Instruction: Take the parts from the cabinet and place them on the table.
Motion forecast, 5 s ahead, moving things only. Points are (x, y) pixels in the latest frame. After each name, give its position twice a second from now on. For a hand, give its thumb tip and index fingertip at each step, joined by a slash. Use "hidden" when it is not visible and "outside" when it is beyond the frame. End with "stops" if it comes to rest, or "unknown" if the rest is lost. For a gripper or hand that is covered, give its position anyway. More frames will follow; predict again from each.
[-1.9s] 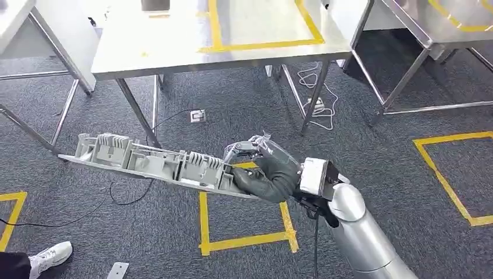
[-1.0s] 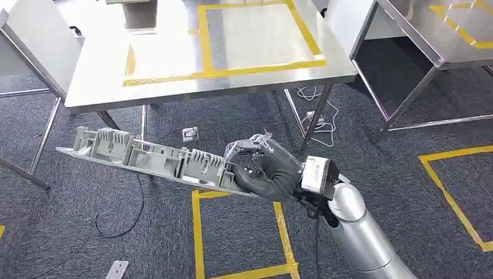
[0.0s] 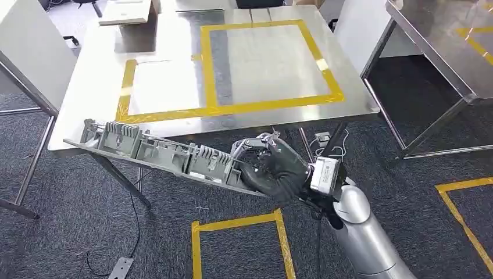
silver plastic hubcap: (164, 159) (166, 157) (169, 156) (172, 148) (164, 129) (157, 129) (142, 140) (137, 140) (135, 135) (148, 125) (152, 125)
right robot hand: (240, 166)/(232, 157) (242, 164)/(233, 156) (243, 162)/(234, 154) (246, 159)/(237, 150) (242, 143)/(232, 137) (245, 145)/(235, 138) (250, 153)/(240, 142) (250, 153)/(240, 143) (253, 150)/(243, 139) (267, 142)/(257, 133) (267, 142)/(258, 133)

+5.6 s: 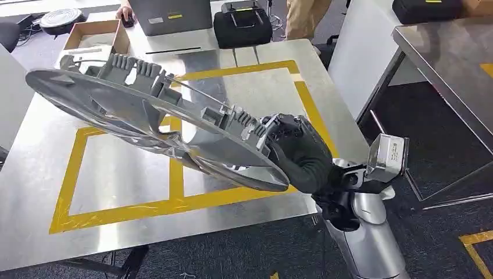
silver plastic hubcap: (157, 125) (184, 106) (198, 123) (224, 124) (253, 117) (271, 116) (280, 122) stops
right robot hand: (267, 142)/(259, 133) (235, 128)/(228, 121) (216, 134)/(207, 119) (233, 138)/(226, 122) (258, 139)/(255, 124) (274, 139)/(270, 122) (269, 140)/(262, 120) (241, 129)/(226, 110) (281, 104)/(268, 80) (447, 51)/(458, 17) outside

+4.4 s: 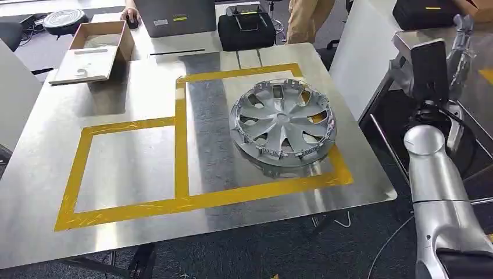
silver plastic hubcap: (283, 123) (283, 124) (279, 124) (280, 125) (279, 126) (271, 127) (267, 128) (273, 125) (270, 113) (268, 102) (275, 90)

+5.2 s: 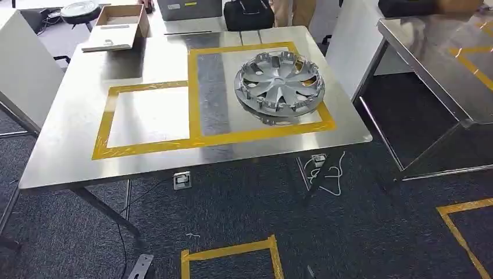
silver plastic hubcap: (280, 85) (273, 69) (280, 53) (283, 42) (282, 33) (285, 23) (285, 14) (286, 11) (283, 10) (286, 10) (299, 8)

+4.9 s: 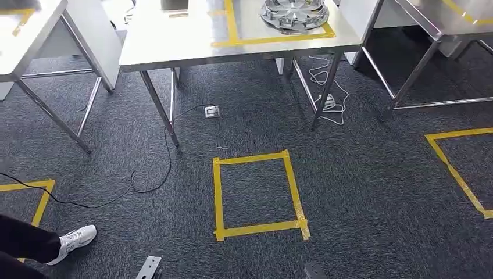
silver plastic hubcap: (294, 8) (325, 12) (358, 17) (367, 18) (340, 13) (297, 8) (252, 6) (202, 8) (150, 17) (98, 26) (52, 39)

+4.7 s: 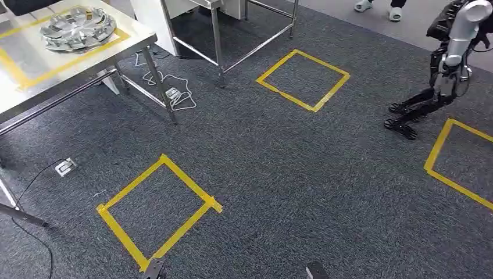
silver plastic hubcap: (78, 29) (35, 45) (0, 58) hidden hidden hidden hidden hidden hidden hidden hidden

